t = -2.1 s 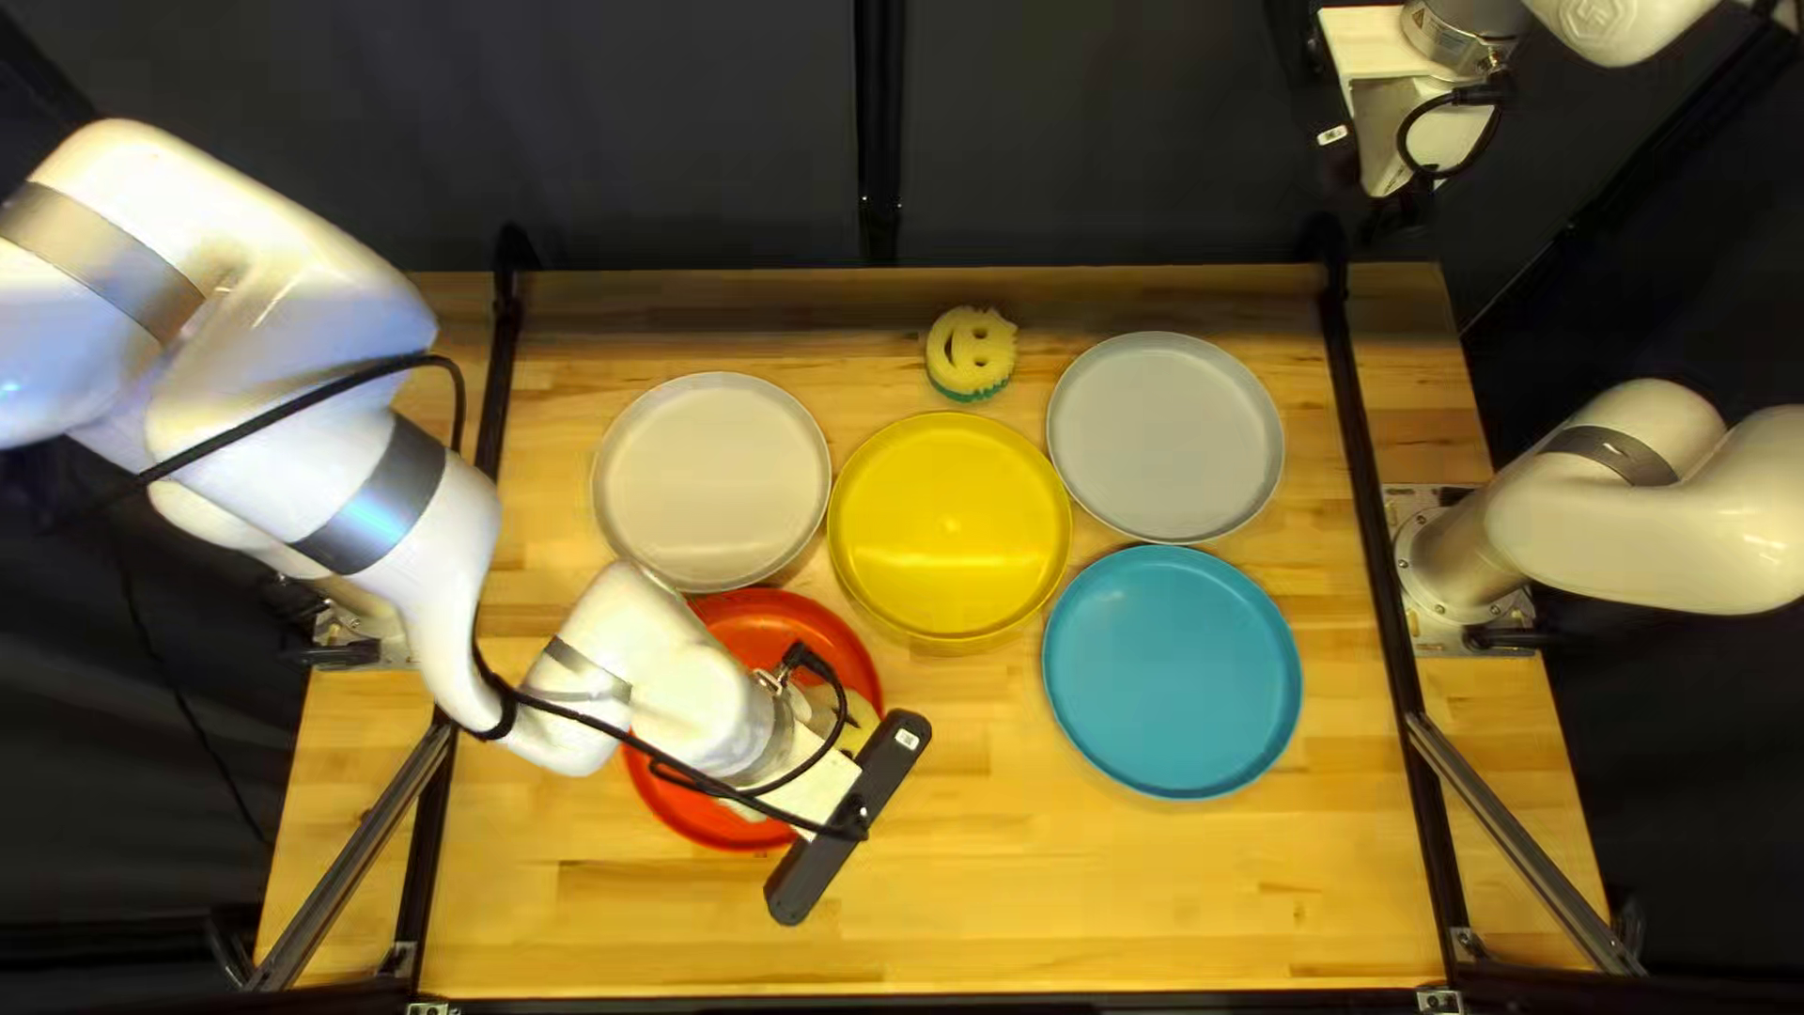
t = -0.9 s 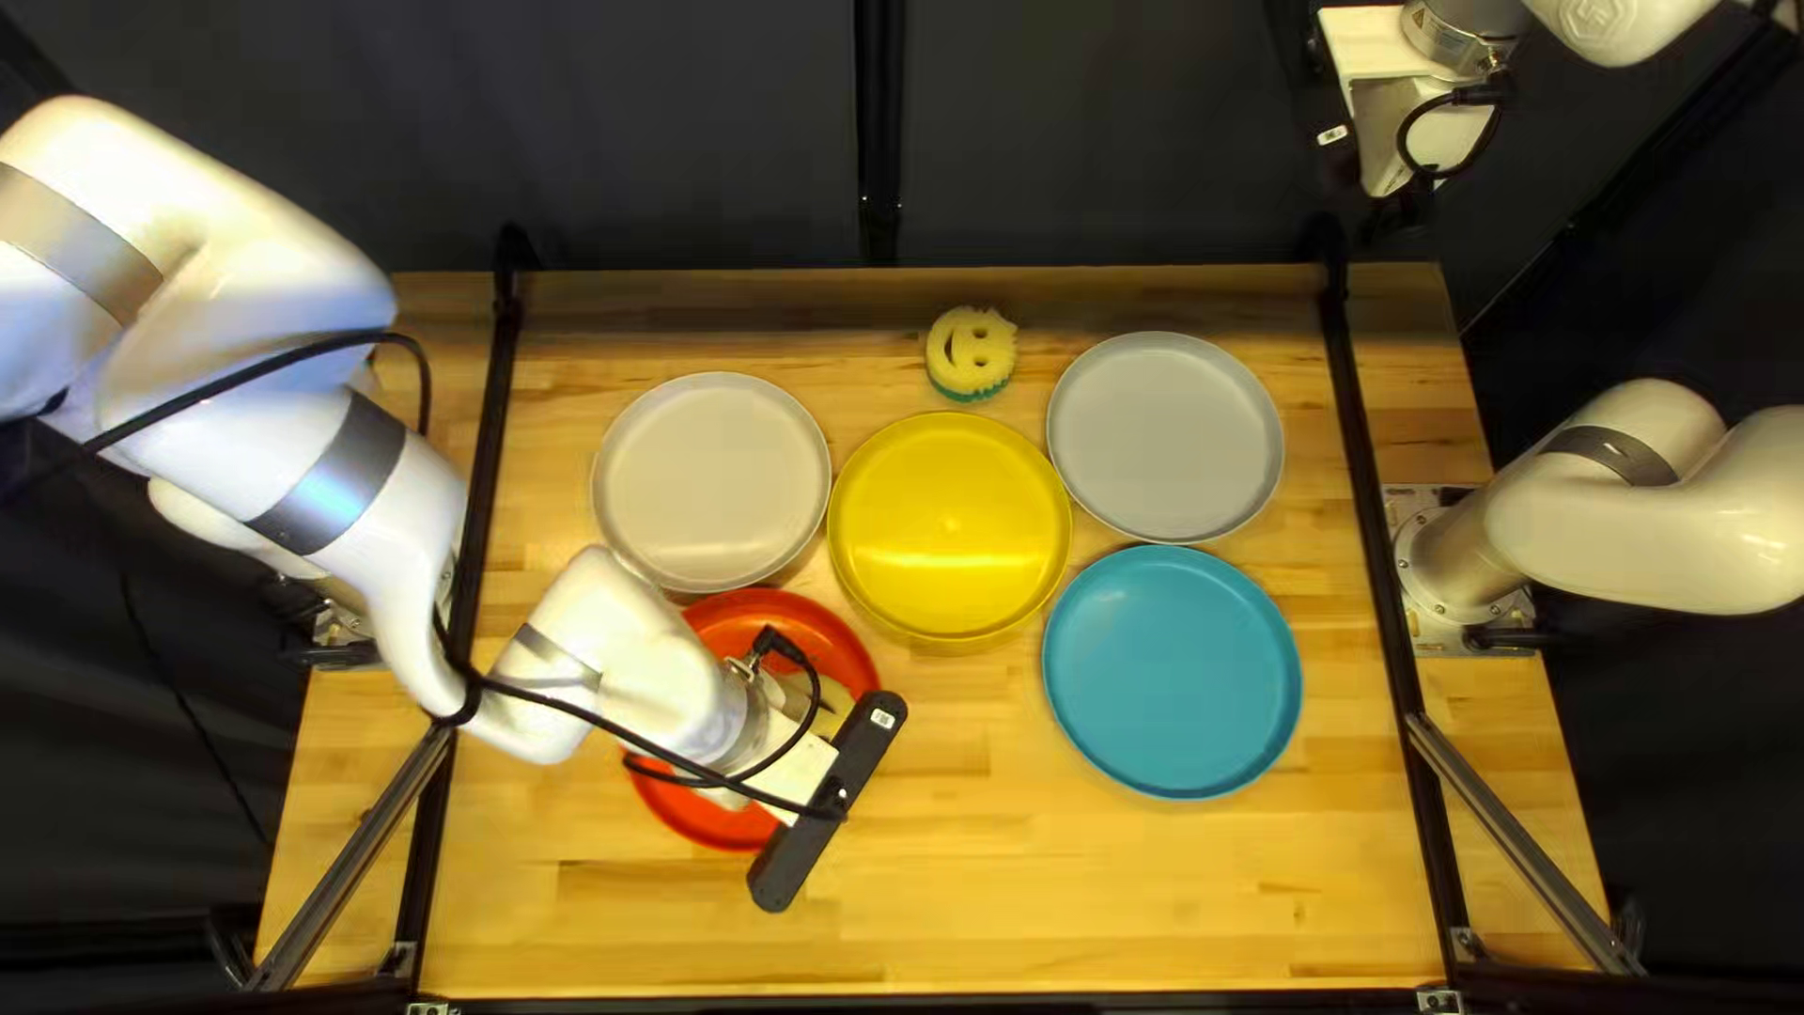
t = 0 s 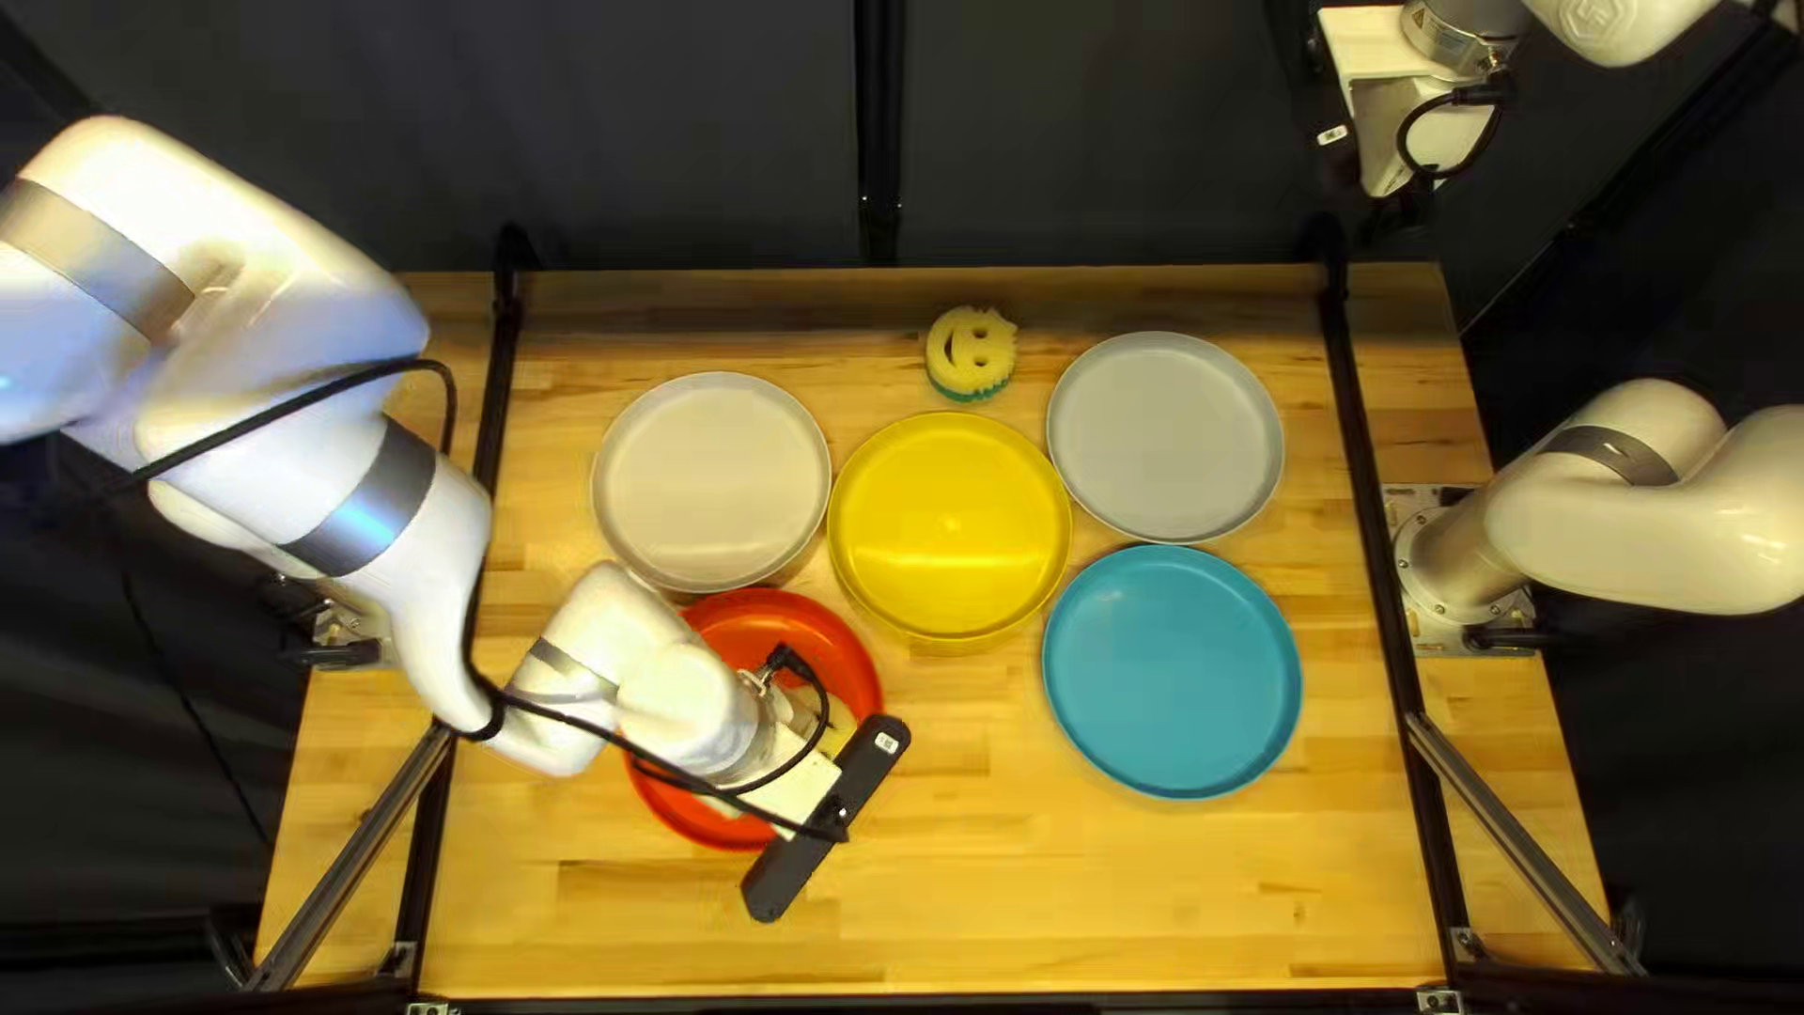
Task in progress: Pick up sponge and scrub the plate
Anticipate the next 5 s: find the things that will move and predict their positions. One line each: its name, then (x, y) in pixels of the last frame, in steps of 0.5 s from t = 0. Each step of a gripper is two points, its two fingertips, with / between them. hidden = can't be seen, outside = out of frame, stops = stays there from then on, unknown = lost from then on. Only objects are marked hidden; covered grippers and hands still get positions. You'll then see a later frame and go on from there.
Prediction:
yellow sponge: (812, 736) (761, 749) (747, 743) (787, 713) (753, 714) (714, 707) (758, 653) (725, 647) (755, 656) (786, 664) (731, 696)
robot's left gripper: (774, 764)/(774, 764) (749, 766)/(749, 766) (694, 775)/(694, 775) (780, 731)/(780, 731) (724, 741)/(724, 741) (673, 738)/(673, 738) (749, 685)/(749, 685) (697, 684)/(697, 684) (712, 689)/(712, 689) (771, 692)/(771, 692) (693, 732)/(693, 732)

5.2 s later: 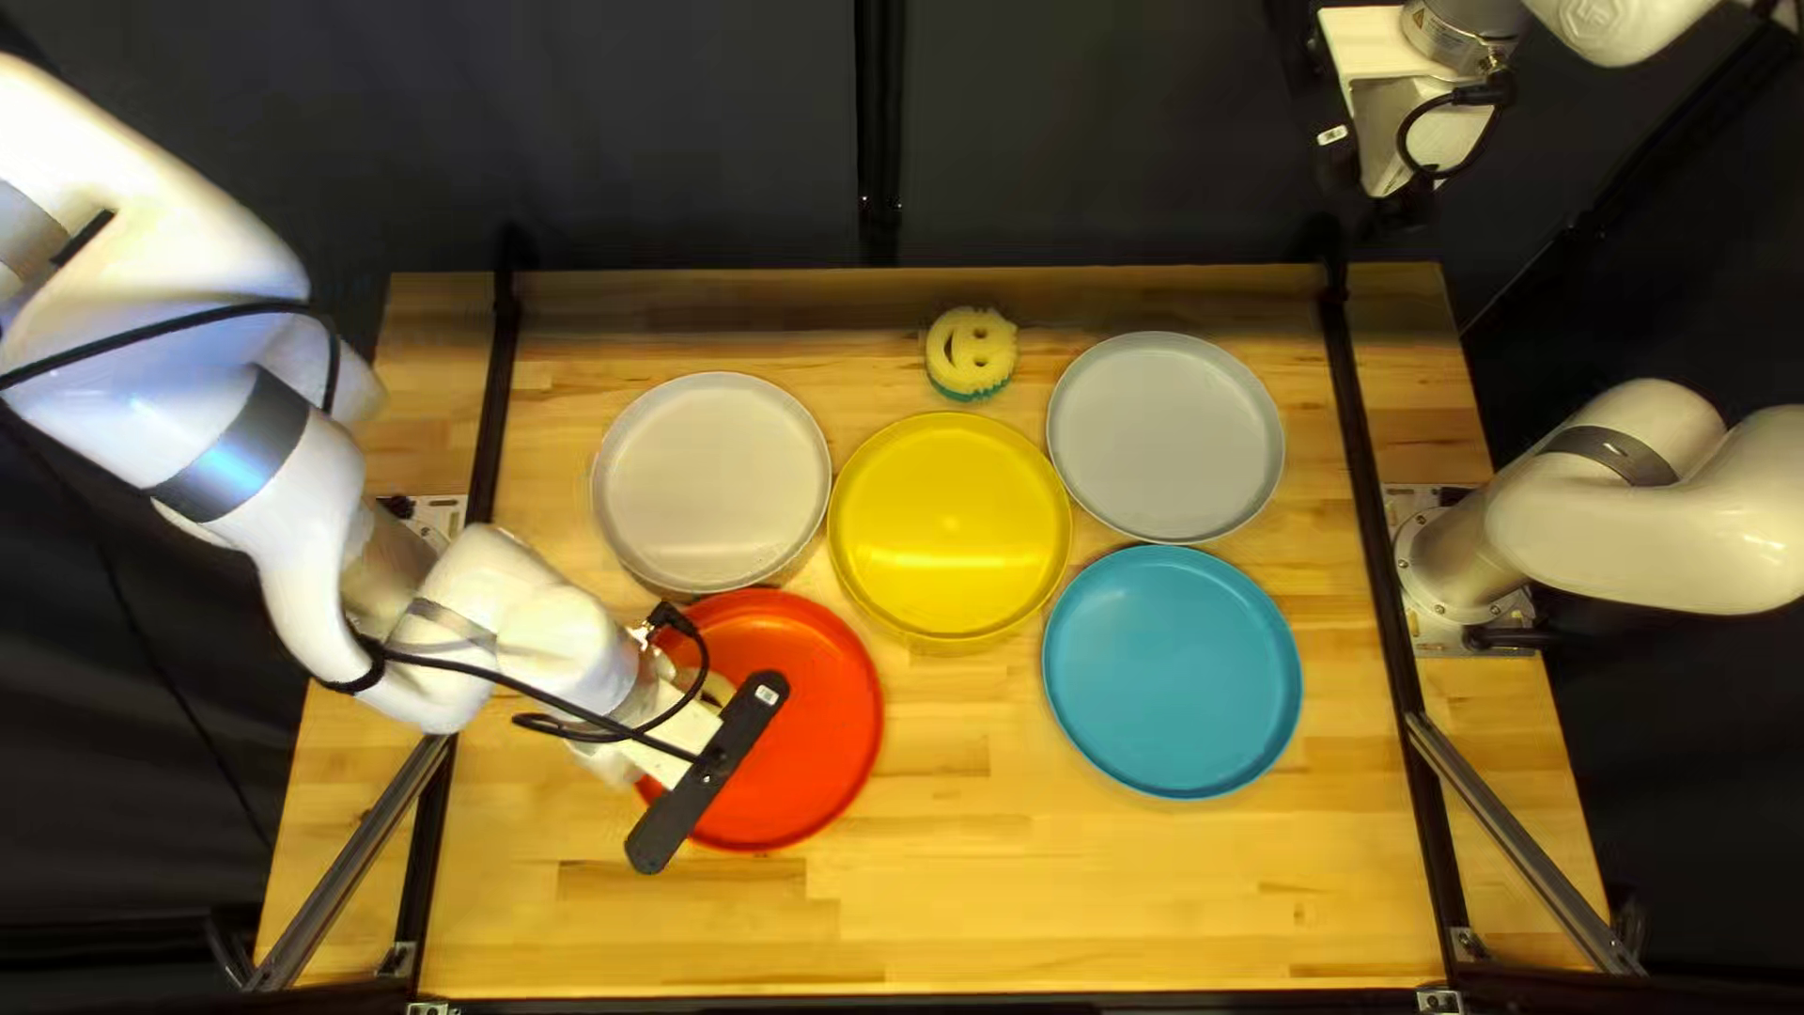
yellow sponge: (699, 713) (766, 706) (772, 728) (748, 758) (769, 755) (792, 713) (788, 678) (794, 719) (777, 685) (771, 695) (766, 731)
robot's left gripper: (665, 744)/(665, 744) (715, 736)/(715, 736) (759, 747)/(759, 747) (698, 792)/(698, 792) (745, 782)/(745, 782) (758, 754)/(758, 754) (764, 692)/(764, 692) (768, 773)/(768, 773) (747, 720)/(747, 720) (737, 708)/(737, 708) (738, 784)/(738, 784)

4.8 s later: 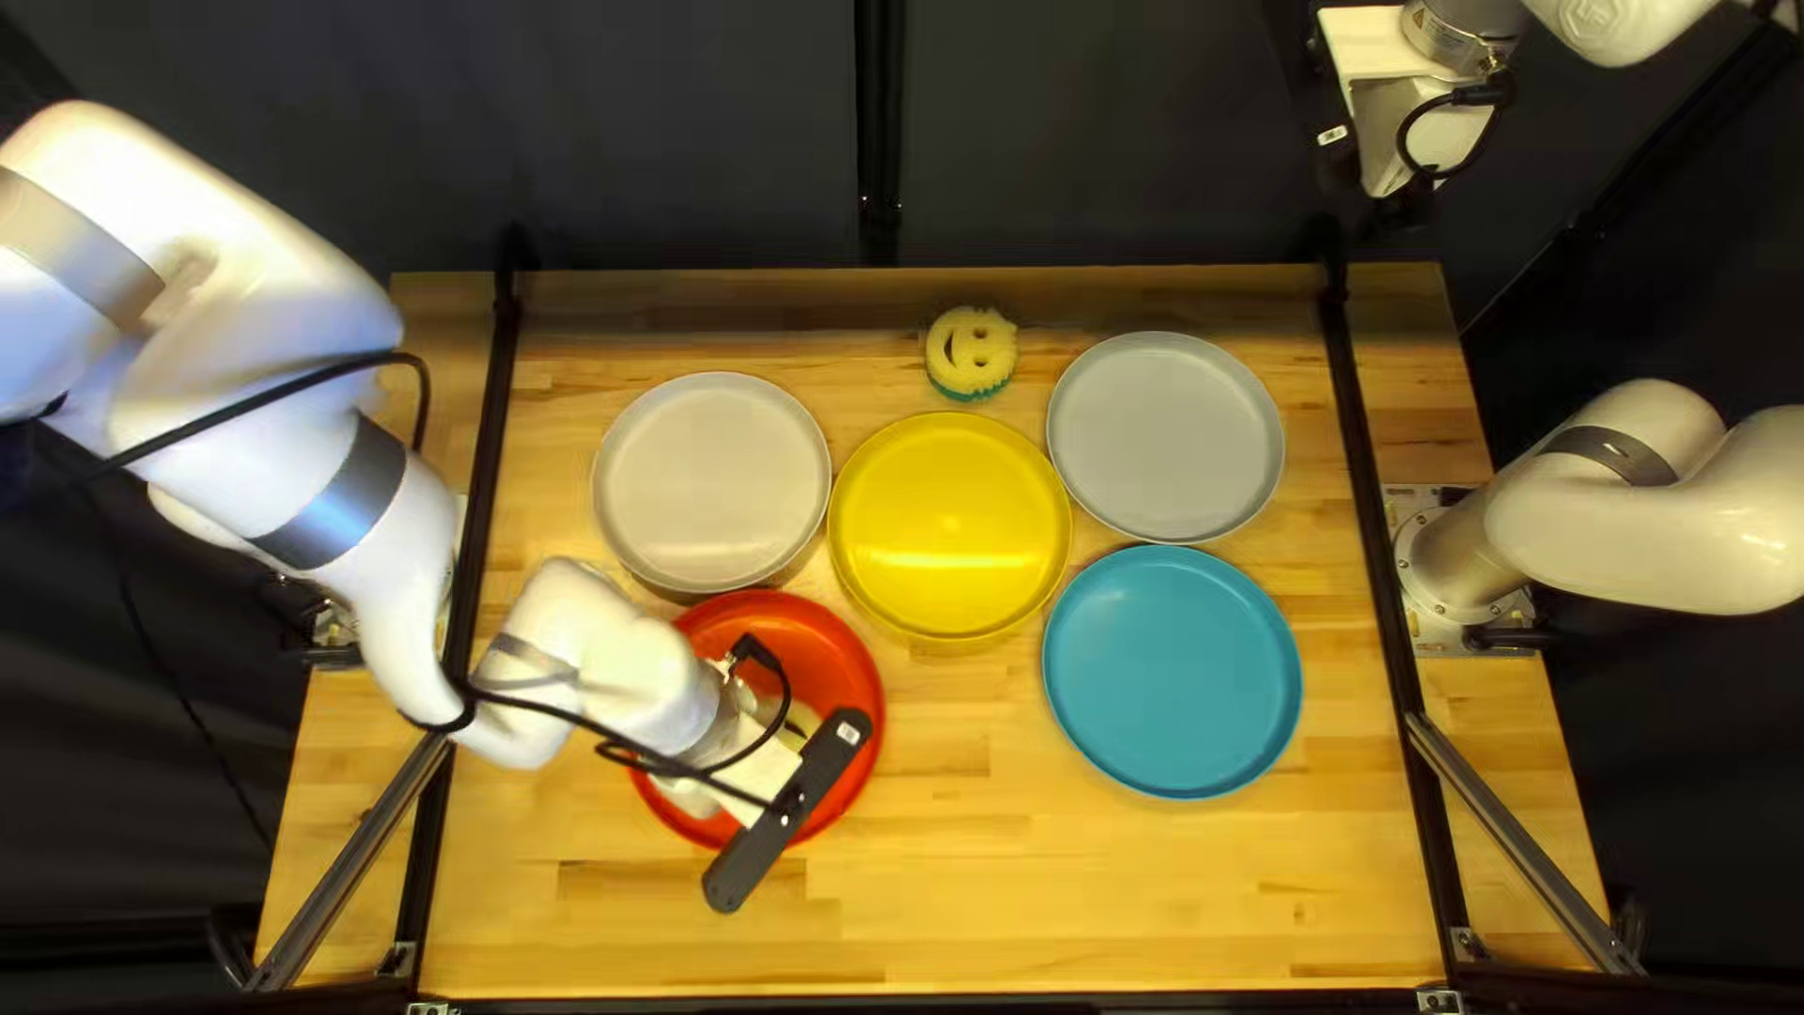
yellow sponge: (778, 742) (748, 716) (719, 691) (738, 756) (722, 716) (716, 711) (747, 763) (750, 686) (767, 716) (776, 735) (778, 706)
robot's left gripper: (746, 769)/(746, 769) (713, 752)/(713, 752) (683, 704)/(683, 704) (710, 789)/(710, 789) (690, 749)/(690, 749) (678, 737)/(678, 737) (721, 805)/(721, 805) (722, 710)/(722, 710) (728, 728)/(728, 728) (757, 794)/(757, 794) (739, 706)/(739, 706)

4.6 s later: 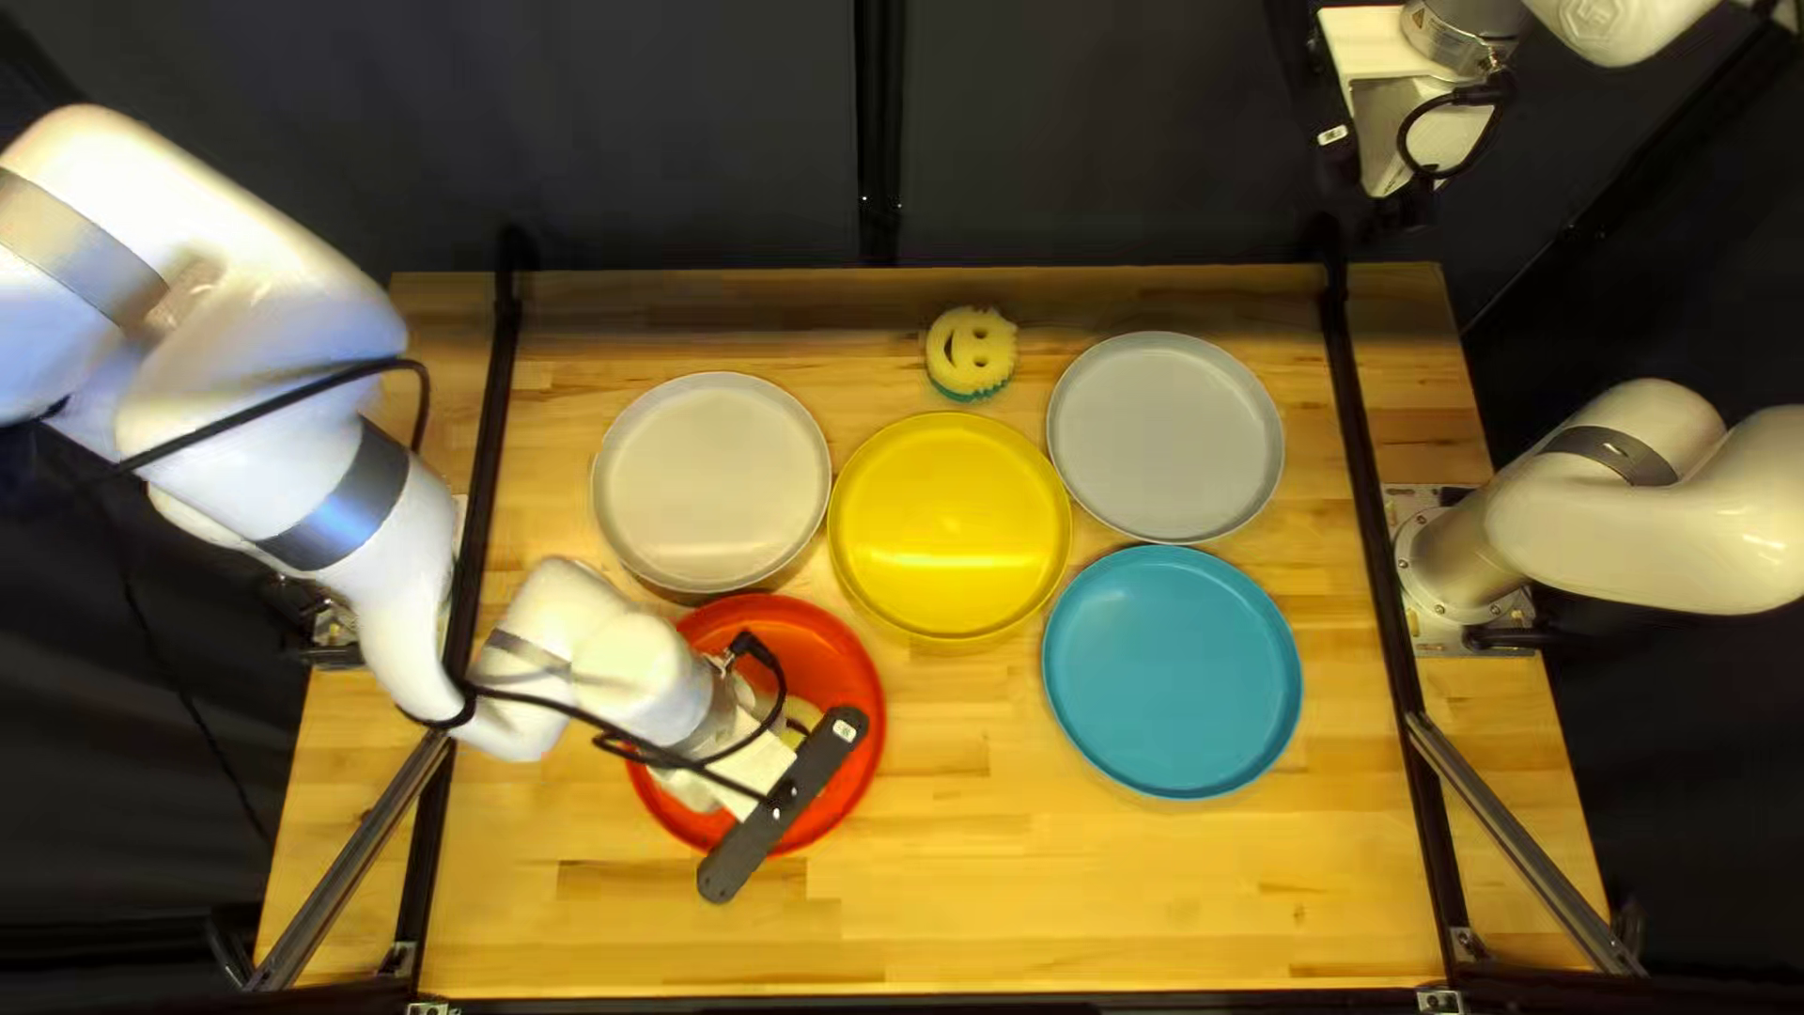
yellow sponge: (778, 739) (778, 694) (802, 640) (868, 572) (880, 558) (899, 571) (923, 580) (921, 578) (916, 575) (907, 567) (961, 547)
robot's left gripper: (751, 775)/(751, 775) (741, 700)/(741, 700) (769, 668)/(769, 668) (866, 564)/(866, 564) (863, 565)/(863, 565) (879, 564)/(879, 564) (910, 577)/(910, 577) (953, 562)/(953, 562) (909, 566)/(909, 566) (888, 563)/(888, 563) (962, 547)/(962, 547)

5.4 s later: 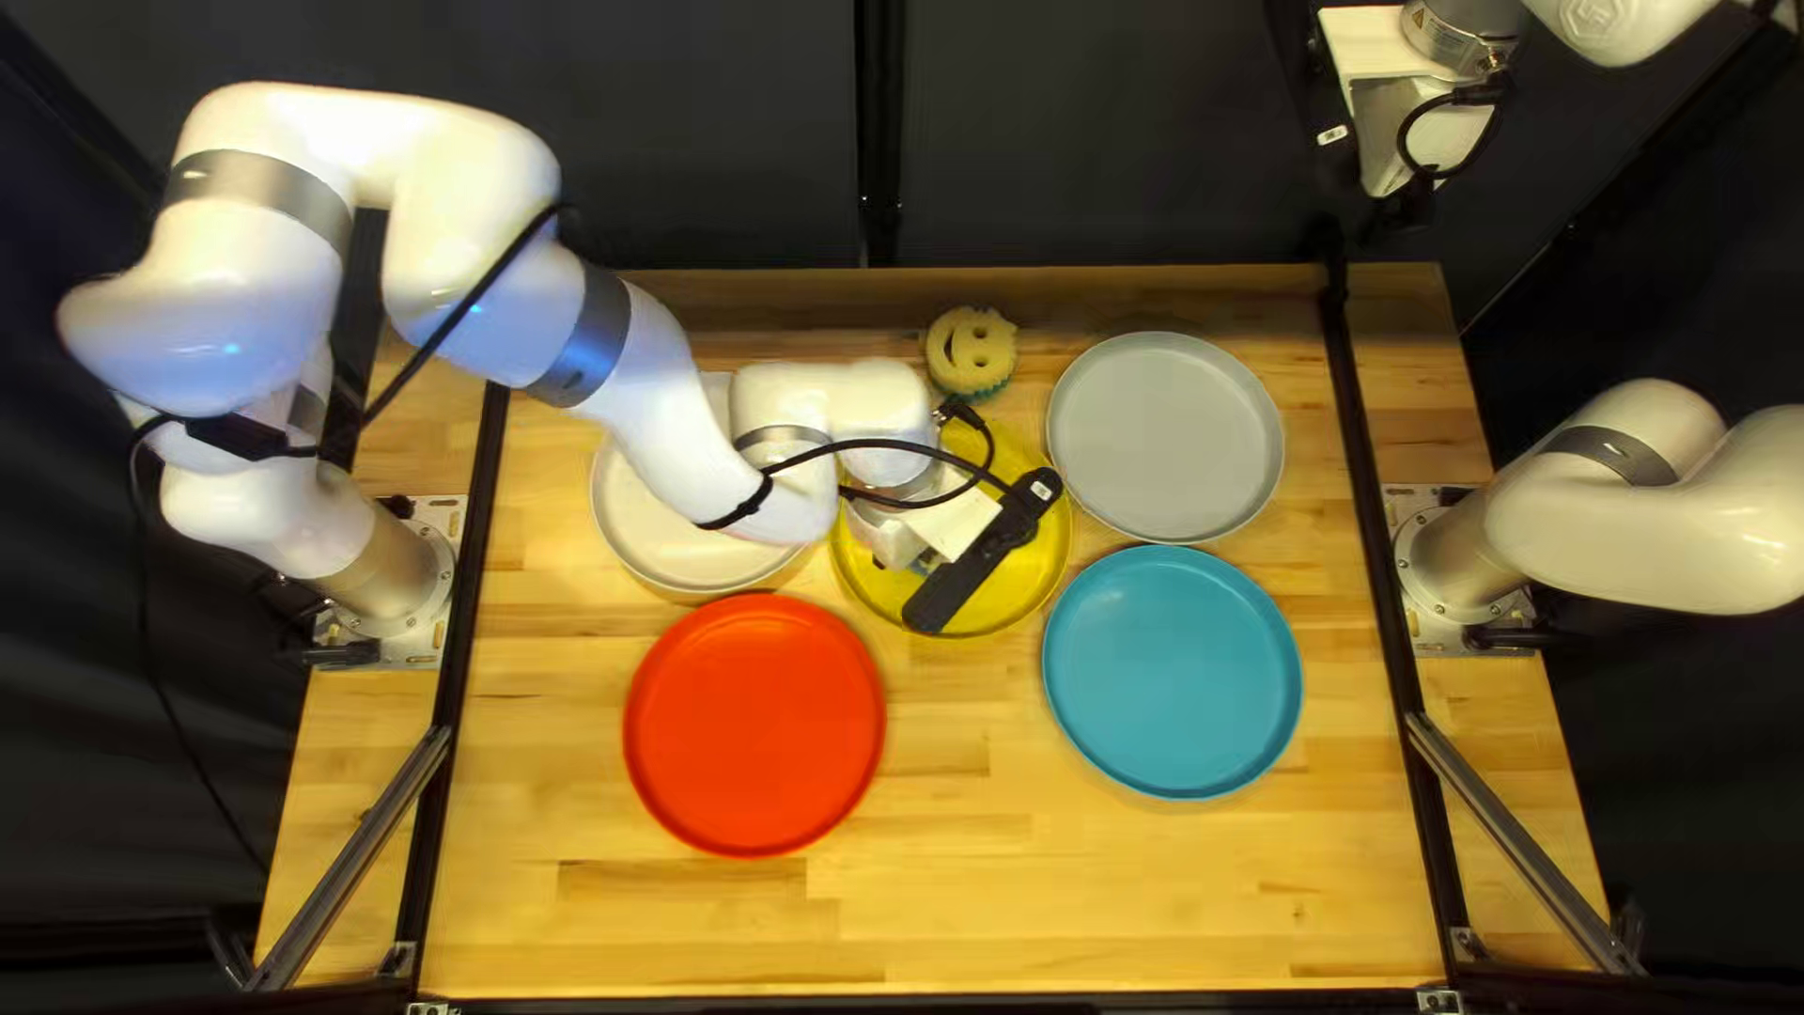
yellow sponge: (925, 544) (928, 535) (943, 520) (917, 515) (914, 507) (919, 494) (896, 485) (913, 483) (915, 500) (932, 506) (958, 505)
robot's left gripper: (917, 547)/(917, 547) (884, 549)/(884, 549) (949, 524)/(949, 524) (908, 524)/(908, 524) (897, 521)/(897, 521) (943, 486)/(943, 486) (891, 498)/(891, 498) (911, 494)/(911, 494) (938, 500)/(938, 500) (872, 533)/(872, 533) (950, 515)/(950, 515)

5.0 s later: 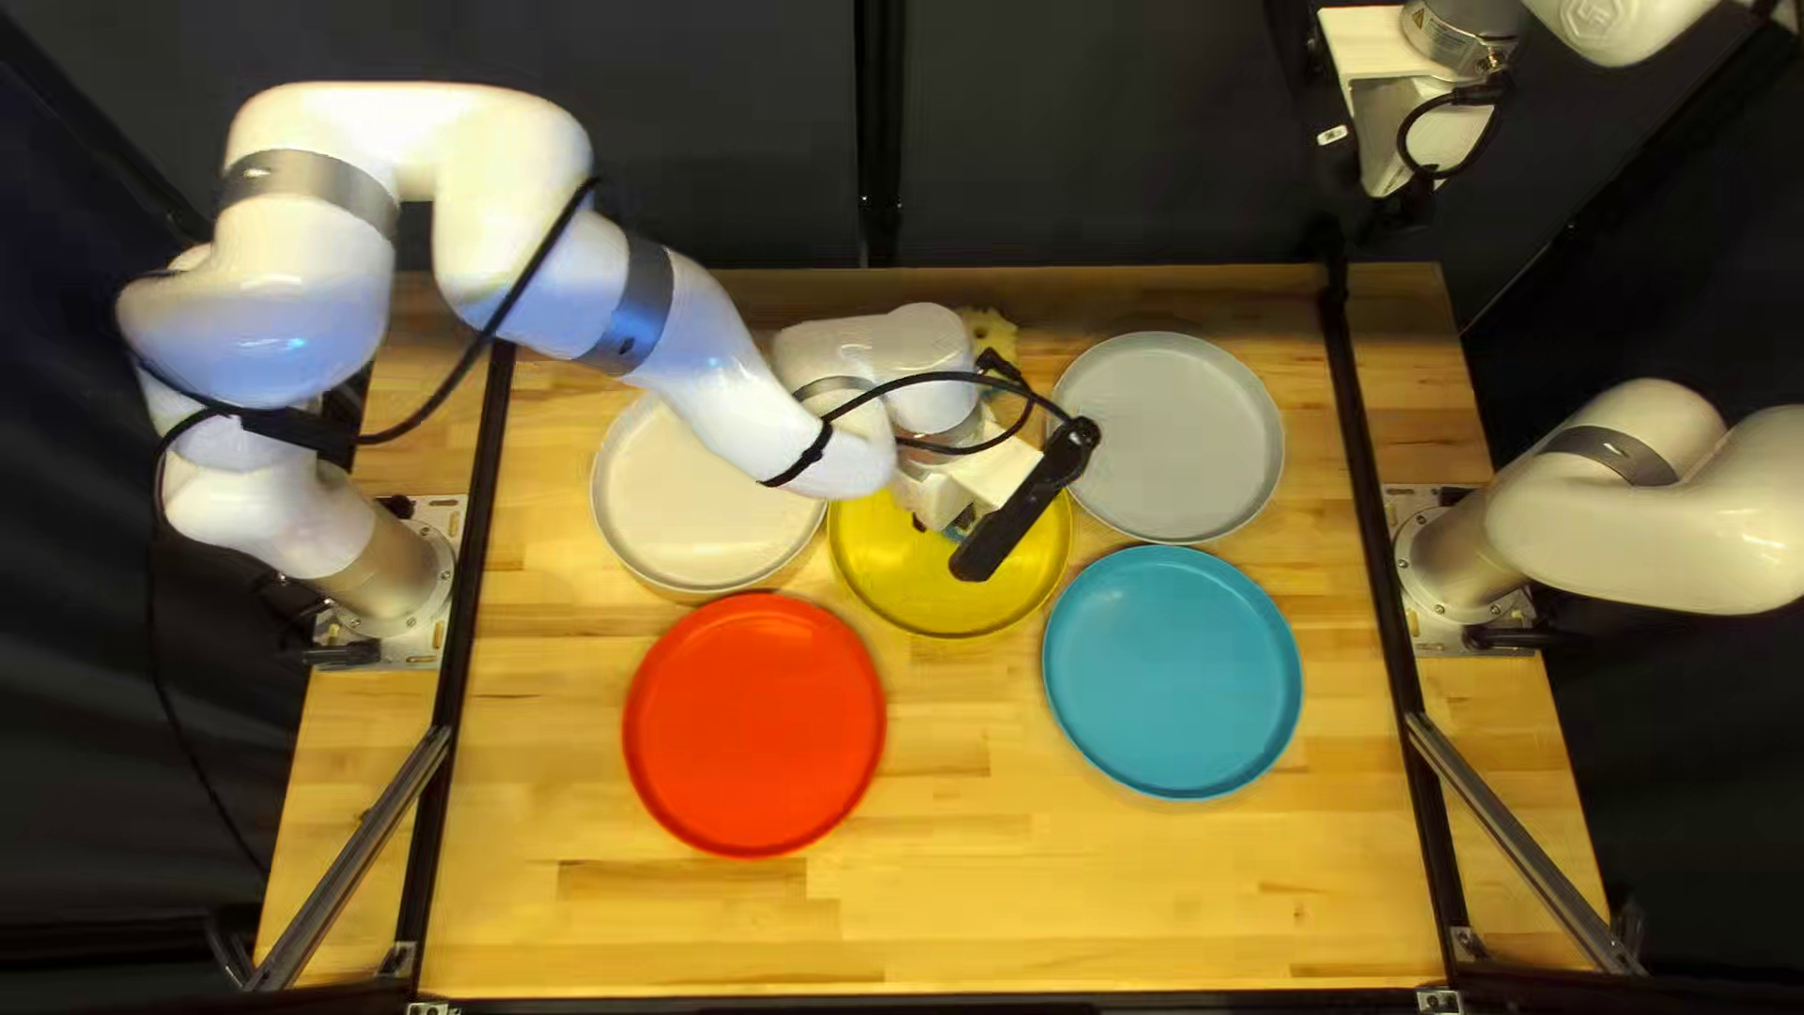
yellow sponge: (958, 505) (939, 522) (896, 548) (921, 552) (919, 560) (916, 569) (957, 544) (937, 544) (893, 549) (891, 538) (889, 527)
robot's left gripper: (950, 515)/(950, 515) (939, 530)/(939, 530) (874, 554)/(874, 554) (940, 550)/(940, 550) (949, 565)/(949, 565) (900, 574)/(900, 574) (957, 547)/(957, 547) (932, 547)/(932, 547) (890, 555)/(890, 555) (960, 526)/(960, 526) (913, 526)/(913, 526)

